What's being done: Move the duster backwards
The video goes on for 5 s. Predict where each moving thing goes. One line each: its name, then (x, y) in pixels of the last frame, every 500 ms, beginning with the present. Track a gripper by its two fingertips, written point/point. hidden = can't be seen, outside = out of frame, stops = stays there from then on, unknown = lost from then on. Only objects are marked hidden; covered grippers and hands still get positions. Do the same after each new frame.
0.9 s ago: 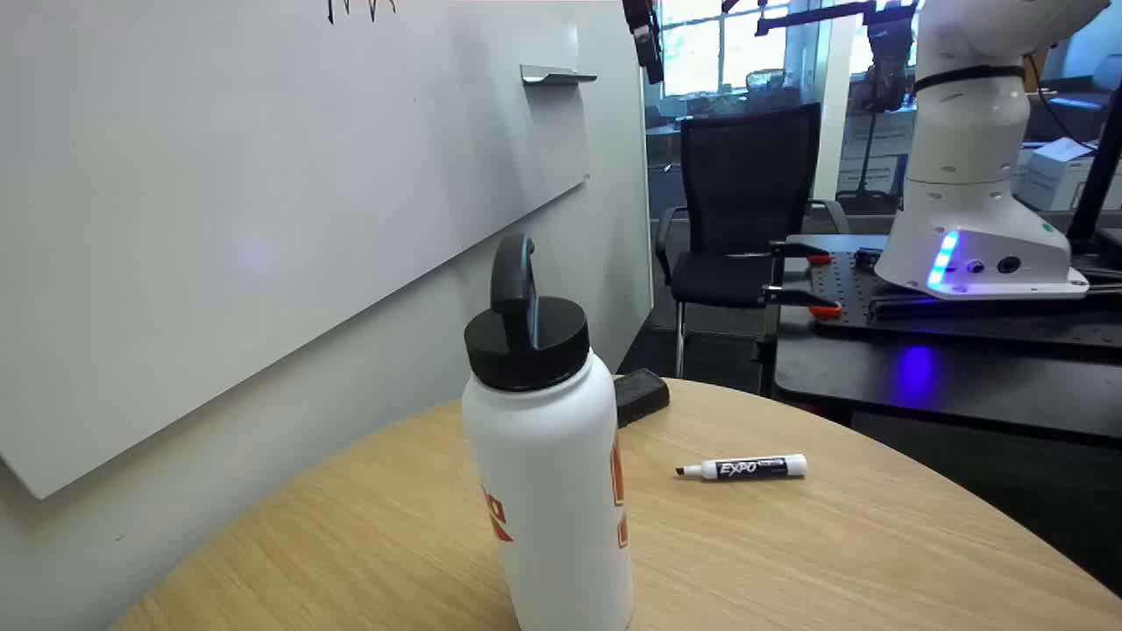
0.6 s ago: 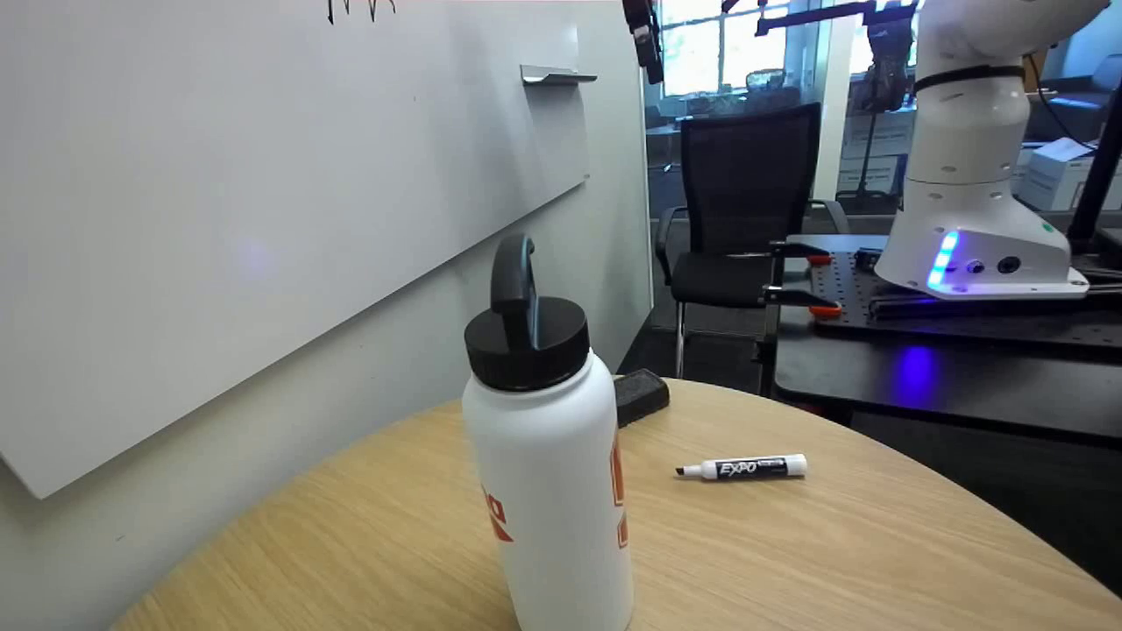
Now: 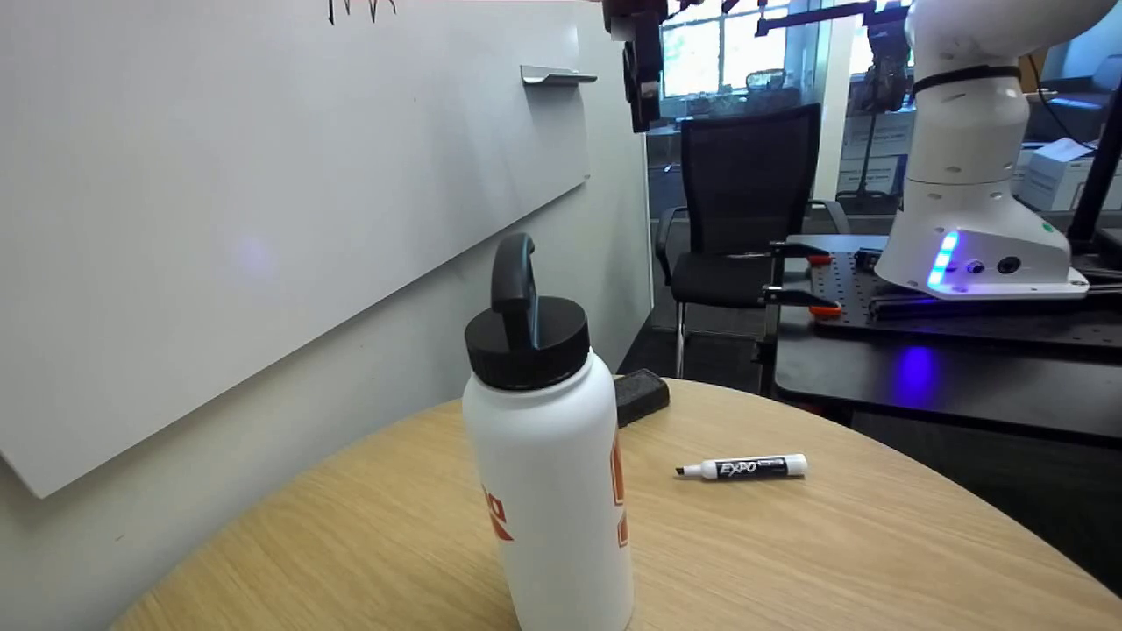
black duster: (621, 403) (621, 403) (621, 403) (621, 403) (621, 403) (621, 403) (612, 403) (590, 402) (522, 393) (453, 417) (440, 486)
gripper: (640, 131)/(649, 121) (651, 165)/(671, 163) (635, 185)/(668, 192) (617, 276)/(671, 299) (577, 315)/(626, 346) (576, 369)/(624, 401) (584, 397)/(618, 422) (576, 404)/(604, 424) (497, 396)/(532, 417) (426, 408)/(468, 431) (402, 409)/(472, 445)

